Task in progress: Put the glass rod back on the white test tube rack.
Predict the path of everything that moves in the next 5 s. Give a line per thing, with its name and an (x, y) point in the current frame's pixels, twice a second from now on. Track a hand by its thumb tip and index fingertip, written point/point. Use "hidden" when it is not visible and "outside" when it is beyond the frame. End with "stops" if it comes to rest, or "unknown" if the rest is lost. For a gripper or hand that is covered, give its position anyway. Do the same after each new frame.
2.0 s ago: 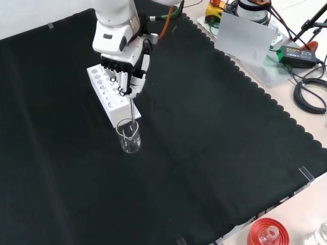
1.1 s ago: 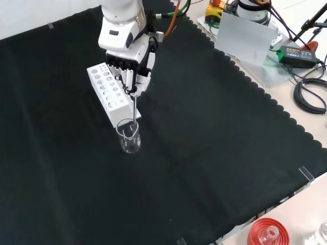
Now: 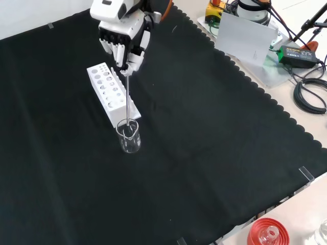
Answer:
glass rod: (128, 96) (122, 81) (113, 72) (113, 68) (107, 60) (103, 55) (102, 54) (101, 55) (102, 60) (103, 61) (104, 64)
white five-fingered robot hand: (130, 70)/(126, 75) (125, 53)/(121, 58) (117, 43)/(112, 48) (117, 40)/(111, 44) (110, 32)/(105, 37) (105, 28)/(100, 33) (103, 28)/(98, 33) (102, 30)/(97, 35) (103, 35)/(98, 40) (104, 35)/(99, 40) (105, 38)/(99, 43)

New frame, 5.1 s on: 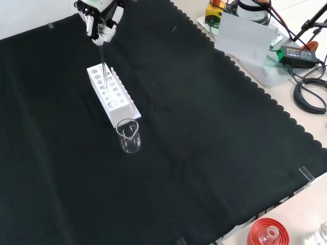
glass rod: (104, 65) (104, 70) (104, 75) (104, 78) (104, 82) (105, 84) (106, 85) (106, 84) (106, 83) (104, 82) (101, 81)
white five-fingered robot hand: (105, 38)/(100, 43) (105, 43)/(100, 48) (104, 48)/(99, 54) (103, 53)/(98, 59) (102, 57)/(97, 63) (103, 60)/(98, 65) (104, 61)/(99, 66) (104, 59)/(98, 64) (106, 59)/(95, 65) (107, 53)/(92, 60) (106, 44)/(90, 50)

